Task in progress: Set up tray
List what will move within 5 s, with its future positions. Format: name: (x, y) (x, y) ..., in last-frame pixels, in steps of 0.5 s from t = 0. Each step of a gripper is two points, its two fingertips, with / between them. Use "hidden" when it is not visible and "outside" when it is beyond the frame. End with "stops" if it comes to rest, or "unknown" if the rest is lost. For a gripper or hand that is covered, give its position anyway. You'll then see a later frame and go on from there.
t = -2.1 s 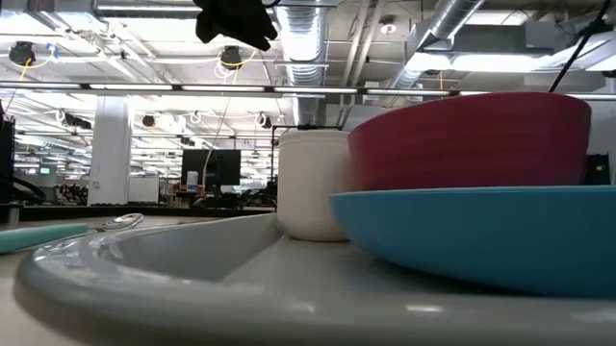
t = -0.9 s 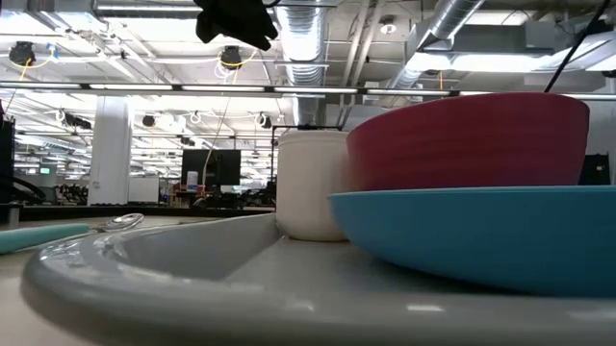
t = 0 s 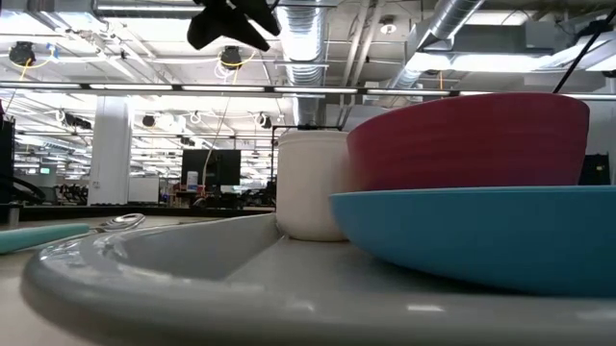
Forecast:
gray tray: (387, 277) (387, 277) (387, 277) (387, 277) (387, 277) (421, 276) (450, 275) (462, 275) stops
blue plate: (532, 237) (532, 237) (532, 237) (532, 237) (532, 237) (543, 234) (552, 172) (579, 201) (549, 149) stops
pink bowl: (468, 161) (468, 161) (468, 161) (468, 161) (468, 161) (474, 163) (490, 125) (454, 156) hidden hidden hidden
robot's left gripper: (270, 49)/(278, 36) (267, 49)/(278, 35) (267, 46)/(278, 32) (266, 47)/(278, 32) (266, 49)/(278, 35) (266, 49)/(278, 35) (266, 49)/(278, 35) (266, 49)/(278, 35) (266, 49)/(278, 35) (266, 49)/(278, 35) (253, 60)/(265, 50)

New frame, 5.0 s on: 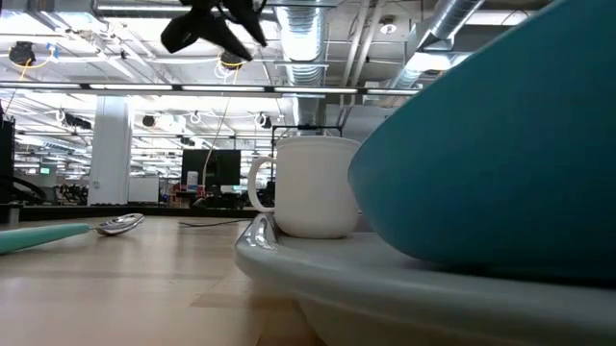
blue plate: (549, 149) (549, 149) (549, 149) (558, 108) (549, 142) (535, 190) (525, 229) stops
pink bowl: hidden hidden hidden hidden hidden hidden (505, 194) (509, 195) (513, 195) (515, 195) (498, 179)
robot's left gripper: (253, 60)/(265, 50) (254, 57)/(266, 42) (308, 33)/(318, 12) (310, 35)/(320, 14) (311, 35)/(321, 14) (318, 19)/outside outside (462, 7)/outside (532, 117)/(546, 111) (495, 157)/(506, 157) (477, 201)/(484, 204)

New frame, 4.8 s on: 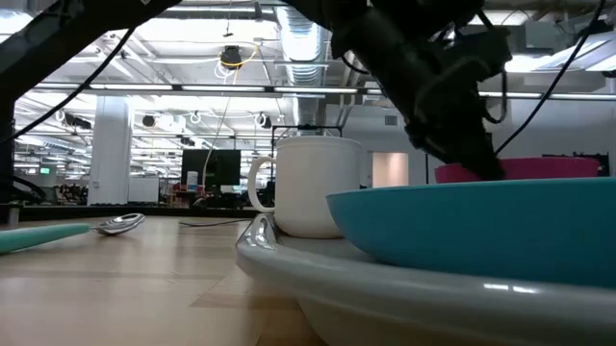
blue plate: (525, 229) (514, 225) stops
pink bowl: (516, 195) (472, 156) (473, 121) (494, 133) (497, 149) stops
robot's left gripper: (489, 181)/(498, 181) (480, 185)/(480, 185) (482, 93)/(482, 93) (506, 91)/(512, 75) outside outside (562, 122)/(581, 105) (537, 157)/(555, 143) (468, 63)/(468, 62) outside (233, 73)/(233, 73)

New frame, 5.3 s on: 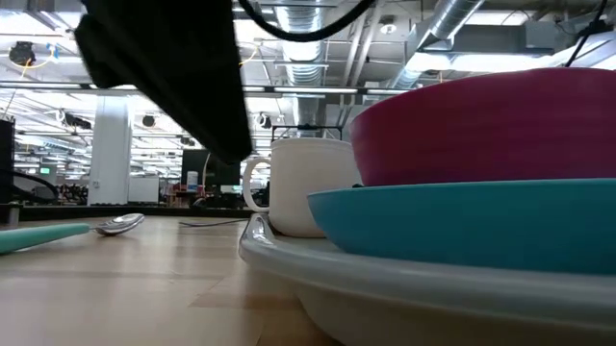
gray tray: (460, 275) (454, 275) (410, 274) (325, 267) (315, 259) stops
blue plate: (510, 224) (506, 224) (472, 221) (399, 215) (371, 213) (366, 212) stops
pink bowl: (497, 149) (491, 149) (441, 148) (330, 154) (313, 161) stops
white mug: (305, 187) (303, 187) (280, 187) (219, 187) (211, 187) stops
robot's left gripper: (250, 156)/(250, 156) (316, 206)/(316, 206) (254, 236)/(254, 236) (154, 197)/(154, 197) outside outside outside outside outside outside outside
robot's right gripper: outside outside outside (600, 280)/(607, 288) (555, 187)/(560, 194) outside (613, 157)/(614, 159) (613, 174)/(613, 173) (570, 151)/(574, 156) (569, 206)/(588, 215) (559, 210)/(582, 219)

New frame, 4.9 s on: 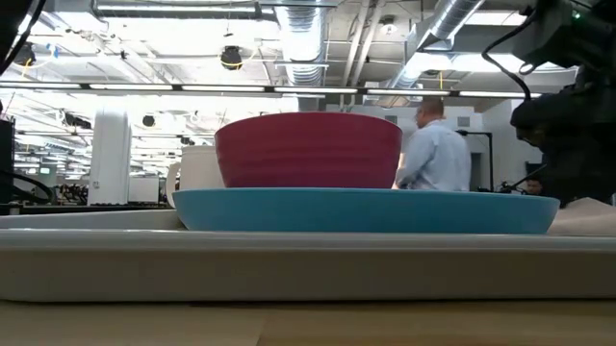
robot's right gripper: (555, 206)/(578, 214) (540, 219)/(566, 232) (551, 223)/(564, 229) (561, 226)/(570, 230) (553, 212)/(562, 217) (561, 224)/(578, 232) (575, 208)/(597, 219) (577, 208)/(589, 214) (559, 203)/(560, 204) (589, 201)/(597, 209) (591, 196)/(605, 213)

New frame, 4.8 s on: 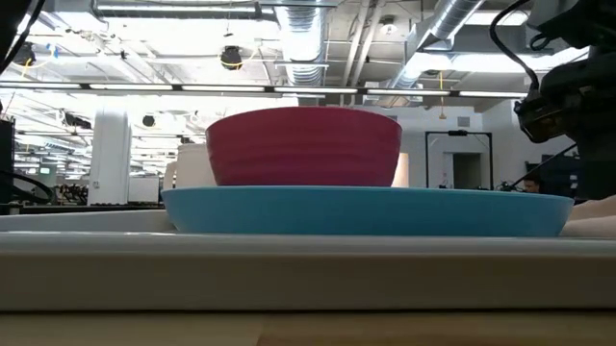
gray tray: (310, 262) (310, 262) (329, 262) (318, 265) (318, 265) (318, 265) (318, 265) (318, 265) (318, 265) (318, 265) (327, 282)
blue plate: (368, 213) (368, 213) (394, 213) (377, 214) (377, 214) (377, 214) (377, 214) (377, 214) (377, 214) (377, 214) (416, 219)
pink bowl: (304, 160) (304, 160) (323, 160) (310, 158) (310, 158) (310, 158) (310, 158) (310, 158) (310, 158) (310, 158) (329, 148)
white mug: (207, 187) (207, 187) (222, 187) (216, 187) (216, 187) (216, 187) (216, 187) (216, 187) (216, 187) (216, 187) (240, 187)
beige napkin: (595, 220) (595, 218) (606, 229) (591, 197) (589, 108) hidden (556, 194) (572, 214) (582, 227) (584, 232) hidden
robot's right gripper: (593, 198)/(605, 212) (573, 186)/(588, 208) (598, 238)/(608, 248) (590, 203)/(590, 205) outside outside (608, 40)/(601, 48) (585, 120)/(573, 130) (568, 166)/(563, 171) (584, 245)/(584, 245) outside

